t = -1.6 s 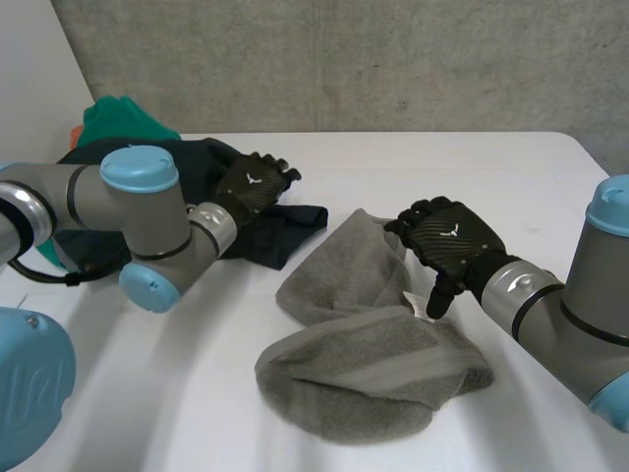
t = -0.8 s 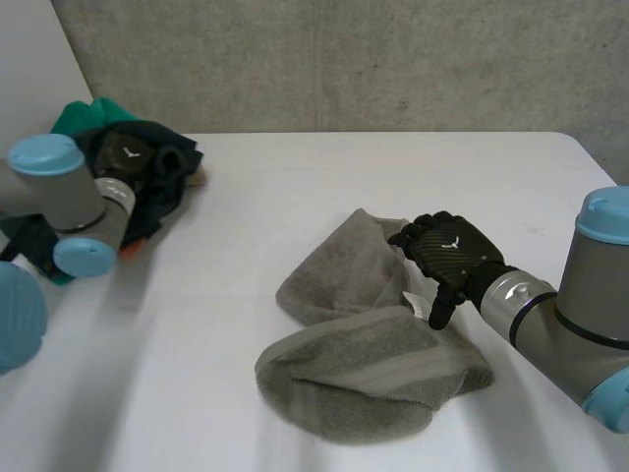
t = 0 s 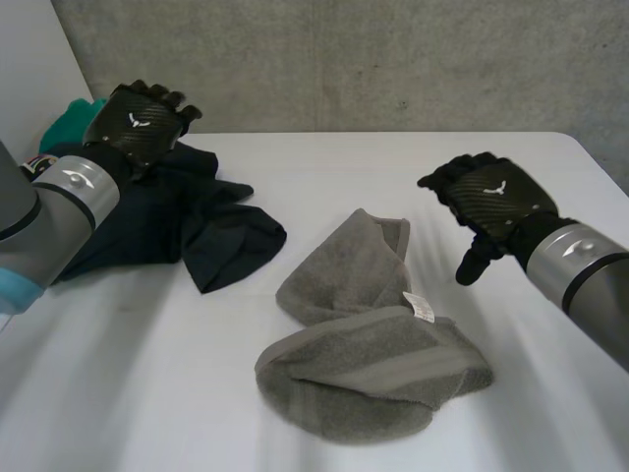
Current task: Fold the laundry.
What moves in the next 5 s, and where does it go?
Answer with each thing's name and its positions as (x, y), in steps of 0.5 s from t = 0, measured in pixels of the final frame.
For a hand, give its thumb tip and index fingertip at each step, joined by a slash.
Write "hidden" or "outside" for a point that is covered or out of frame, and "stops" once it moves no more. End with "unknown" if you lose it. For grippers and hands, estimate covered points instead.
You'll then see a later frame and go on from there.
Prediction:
gray towel: (364, 339) (364, 339) (364, 339) (364, 339) (364, 339) (364, 339) (359, 317) (338, 298) (307, 300) (305, 286) (336, 217)
black garment: (149, 216) (133, 213) (117, 209) (100, 214) (83, 220) (85, 230) stops
green garment: (92, 138) (96, 137) (100, 137) (102, 135) (105, 134) (105, 134) (105, 134) (105, 134) (105, 134) (105, 134) hidden
left robot hand: (140, 179)/(200, 115) (122, 204)/(170, 152) (105, 229)/(140, 189) (81, 192)/(112, 129) (58, 150)/(84, 60) (176, 255)/(217, 158) (266, 338)/(301, 276) (252, 305)/(278, 258) (245, 308)/(286, 233) (258, 290)/(287, 254) (158, 148)/(159, 115)
right robot hand: (463, 281)/(419, 184) (464, 304)/(419, 210) (466, 327)/(420, 237) (464, 330)/(418, 242) (462, 333)/(416, 245) (467, 345)/(414, 257) (437, 317)/(396, 256) (418, 275)/(388, 226) (439, 272)/(393, 197) (399, 274)/(373, 244) (509, 159)/(493, 137)

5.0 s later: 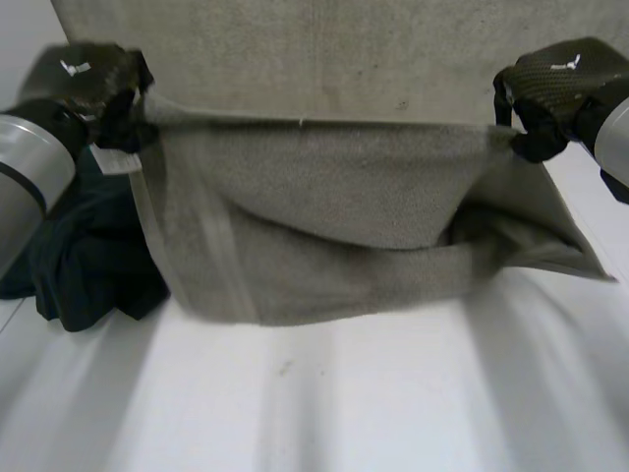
gray towel: (339, 211) (308, 202) (277, 192) (246, 182) (226, 216) (225, 241) (219, 263) (221, 229) (267, 216) (297, 252) (331, 140)
left robot hand: (149, 136)/(147, 103) outside outside outside outside outside (67, 37)/(69, 15) outside outside (131, 192)/(142, 159) outside
right robot hand: (519, 149)/(503, 128) (459, 182)/(447, 145) (400, 214)/(391, 162) (340, 246)/(335, 179) (321, 280)/(296, 224) (378, 214)/(357, 171) (419, 154)/(413, 134) (301, 312)/(285, 261) (423, 140)/(411, 124) (460, 246)/(443, 234) outside

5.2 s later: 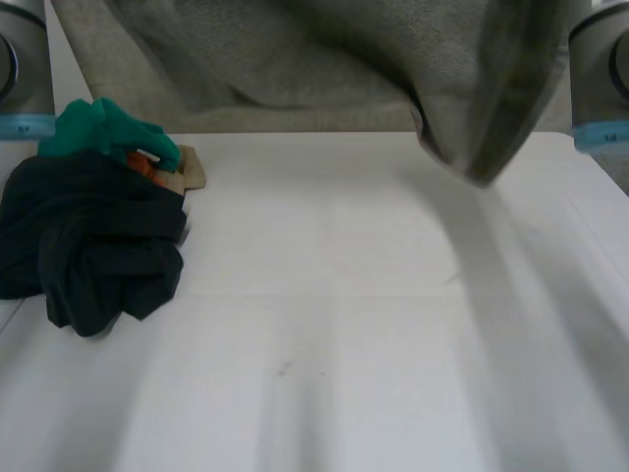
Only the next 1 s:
gray towel: (349, 44) (356, 148) (363, 252)
robot's left hand: outside (150, 202) (143, 239)
robot's right hand: outside (509, 220) (549, 270)

